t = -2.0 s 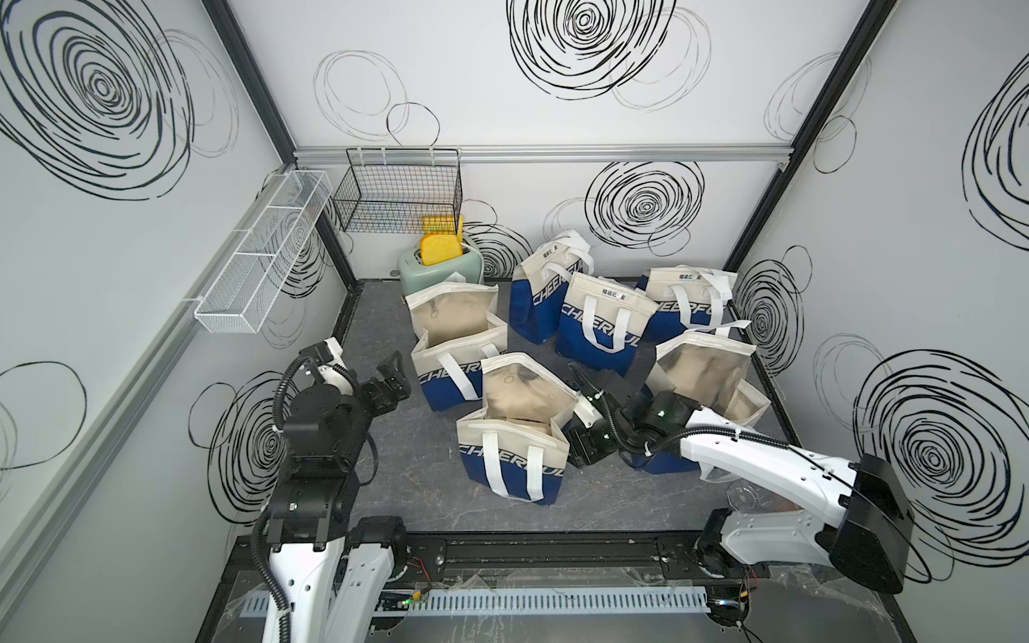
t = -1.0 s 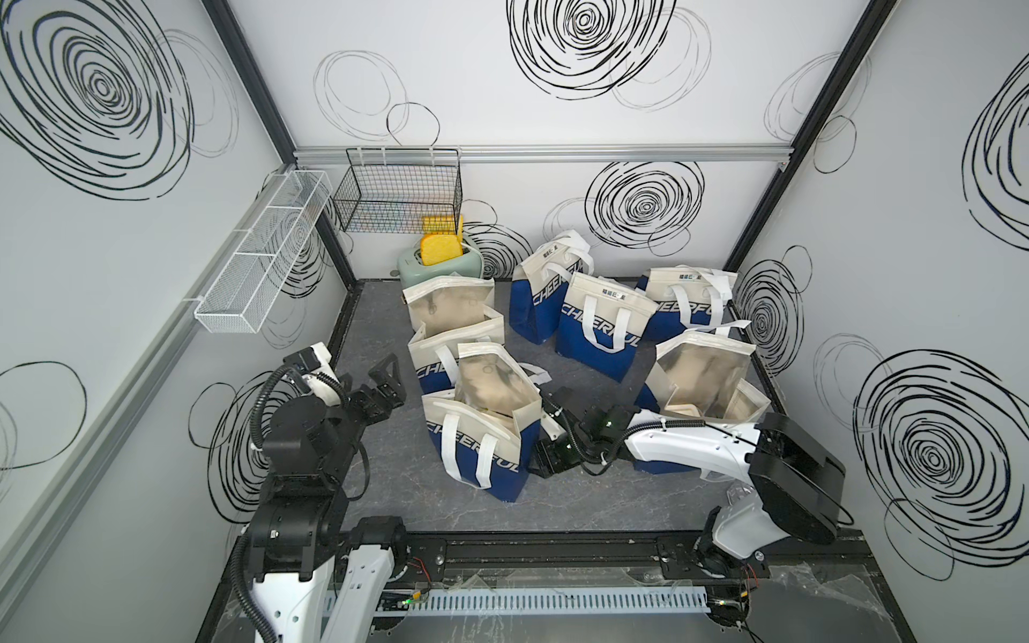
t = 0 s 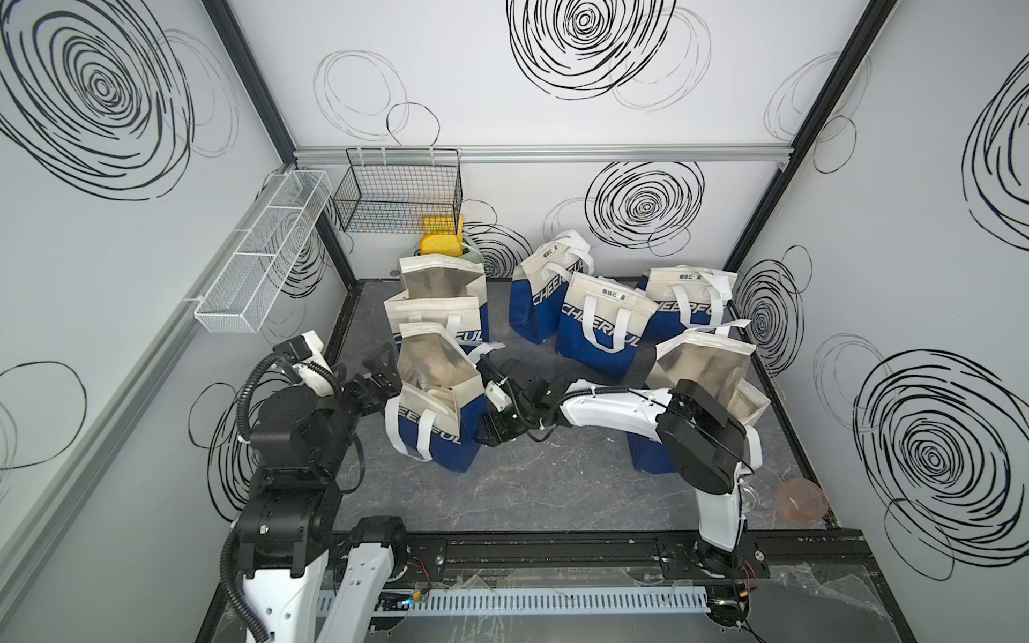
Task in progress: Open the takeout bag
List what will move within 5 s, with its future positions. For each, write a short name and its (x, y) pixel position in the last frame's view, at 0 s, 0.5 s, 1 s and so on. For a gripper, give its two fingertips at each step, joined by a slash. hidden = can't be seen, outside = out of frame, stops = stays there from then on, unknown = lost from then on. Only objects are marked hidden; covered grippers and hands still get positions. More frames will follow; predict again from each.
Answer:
left gripper: (389, 346)/(400, 383) (398, 335)/(406, 372) (448, 310)/(444, 350) (555, 325)/(548, 347) (581, 308)/(574, 322) (586, 290)/(578, 306) (575, 287)/(568, 303) (579, 299)/(572, 312) (582, 310)/(576, 321) (584, 318)/(578, 329) (586, 326)/(580, 336)
right gripper: (478, 423)/(482, 444) (504, 418)/(512, 440) (556, 384)/(575, 413) (666, 332)/(674, 377) (708, 316)/(710, 367) (681, 321)/(683, 367) (661, 331)/(664, 368) stops

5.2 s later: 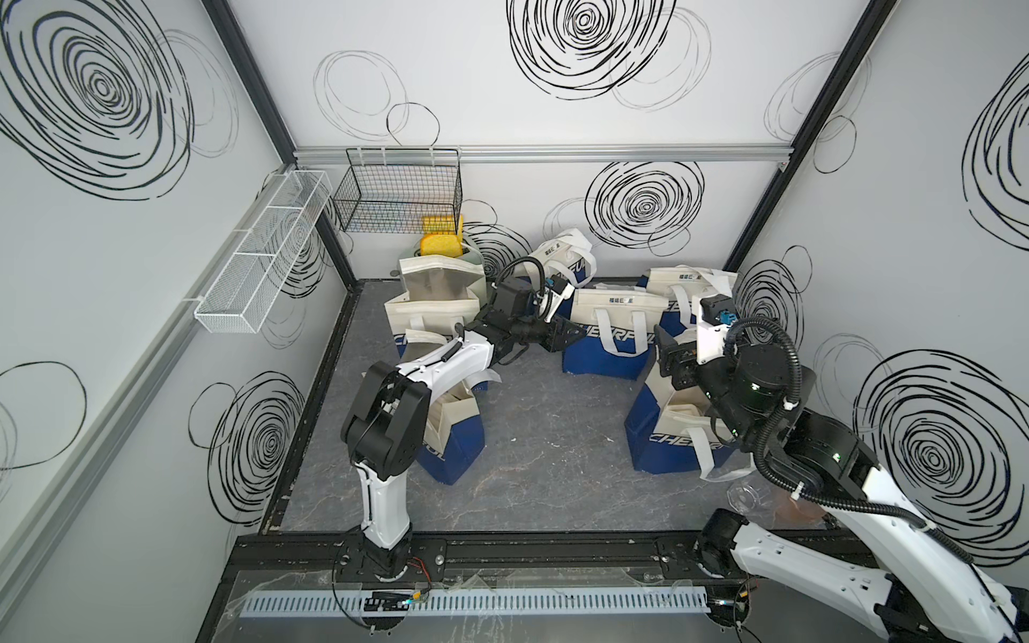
blue and cream takeout bag: (611, 331) (611, 331) (611, 331) (611, 331) (612, 331) (613, 331) (611, 333) (599, 333) (582, 337) (580, 342) (577, 346)
right gripper: (658, 330)/(662, 373) (654, 328)/(660, 372) (648, 326)/(656, 370) (643, 324)/(652, 367) (643, 323)/(652, 365) (643, 323)/(652, 364) (632, 322)/(642, 359) (599, 326)/(609, 348) (571, 326)/(581, 341) (567, 323)/(577, 337) (564, 322)/(573, 335)

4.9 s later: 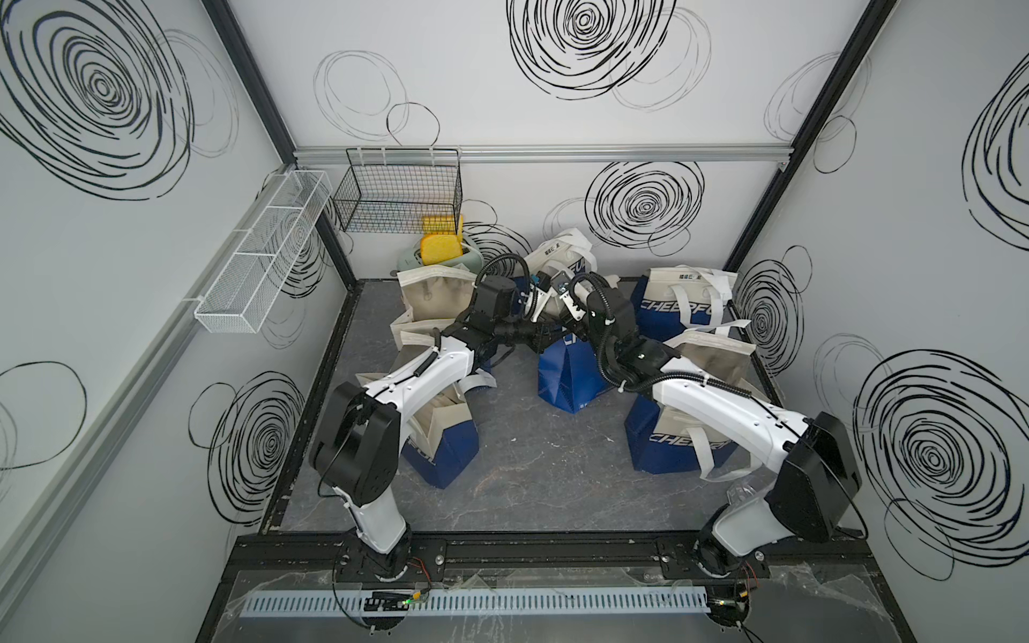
right gripper: (564, 323)/(574, 336) (561, 320)/(571, 333) (565, 318)/(574, 332) (568, 316)/(578, 332) (572, 316)/(581, 332) (578, 322)/(586, 338) (579, 333)/(587, 347) (579, 338)/(588, 351) stops

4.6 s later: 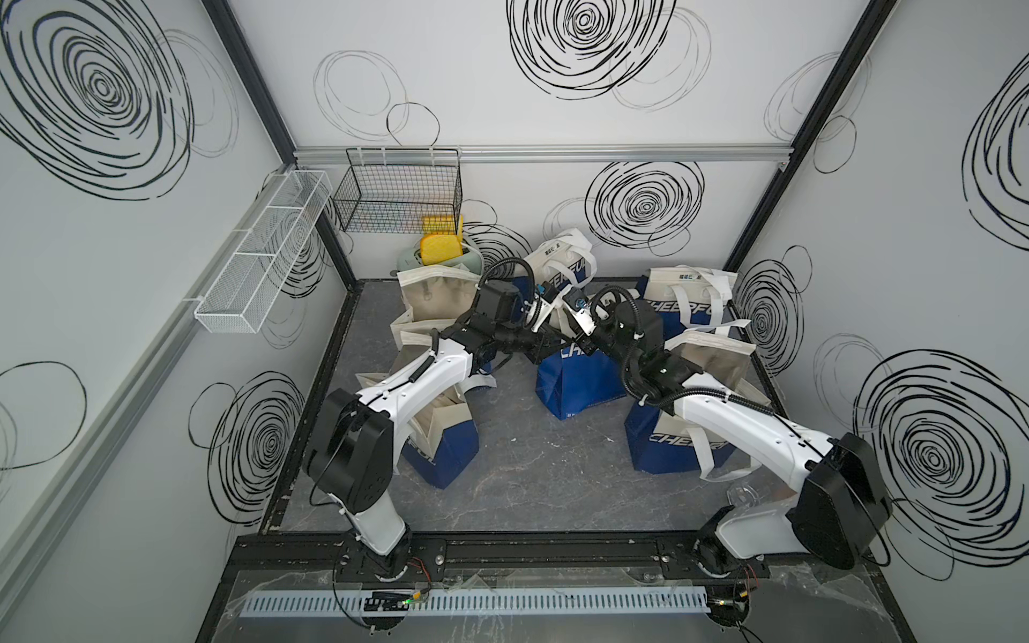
blue and cream takeout bag: (579, 355) (579, 353) (576, 335) (577, 332) (578, 332) (570, 344) stops
left gripper: (571, 342)/(566, 350) (569, 340)/(564, 349) (562, 331)/(557, 340) (560, 326)/(555, 335) (557, 330)/(552, 340) (541, 330)/(536, 344) stops
right gripper: (574, 339)/(582, 352) (573, 338)/(582, 351) (574, 333)/(584, 348) (576, 331)/(588, 347) (580, 327)/(592, 343) (582, 337)/(592, 352) (568, 340)/(578, 354) (554, 343)/(564, 356) (547, 344)/(557, 357) stops

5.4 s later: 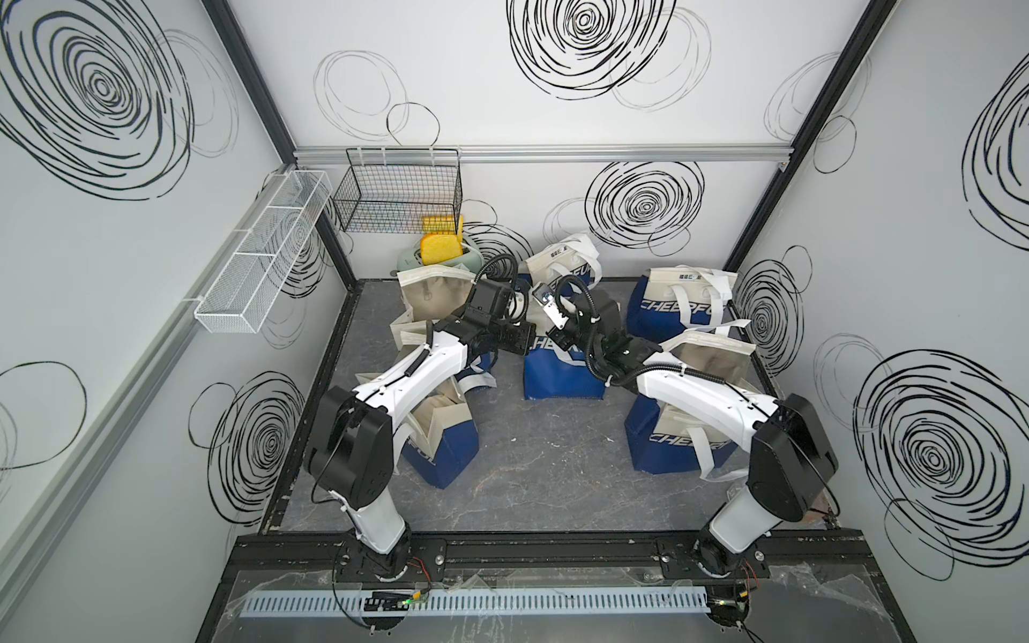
right gripper: (547, 333)/(558, 347) (569, 315)/(579, 333) (590, 291)/(601, 317) (578, 298)/(588, 322) (546, 313)/(561, 336) (543, 317)/(556, 339) (554, 311)/(563, 333) (580, 297)/(588, 317) (574, 299)/(584, 315) (564, 299)/(579, 313) (582, 285)/(592, 302)

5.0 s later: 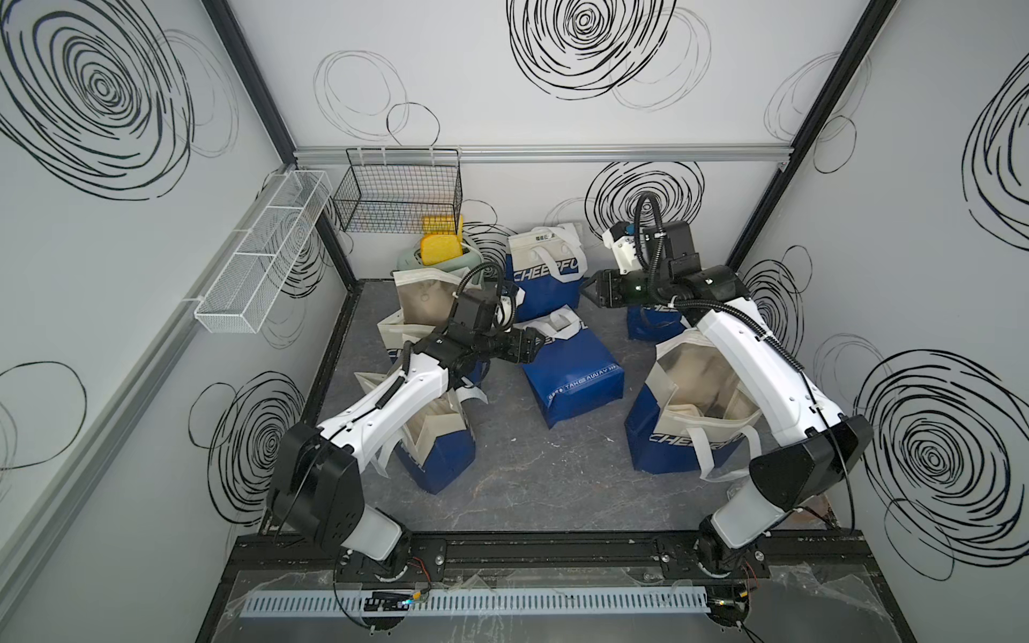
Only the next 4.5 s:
left gripper: (545, 336)/(539, 349) (538, 330)/(531, 343) (530, 324)/(522, 337) (526, 323)/(518, 336) (527, 323)/(519, 336) (524, 323)/(517, 336) (526, 322)/(519, 333) (528, 320)/(522, 331) (537, 323)/(528, 341) (545, 333)/(531, 358)
right gripper: (582, 285)/(592, 302) (589, 289)/(600, 307) (595, 293)/(608, 312) (598, 298)/(611, 317) (601, 301)/(615, 321) (602, 302)/(616, 322) (603, 304)/(616, 323) (605, 304)/(619, 325) (624, 306)/(638, 336) (645, 309)/(659, 347)

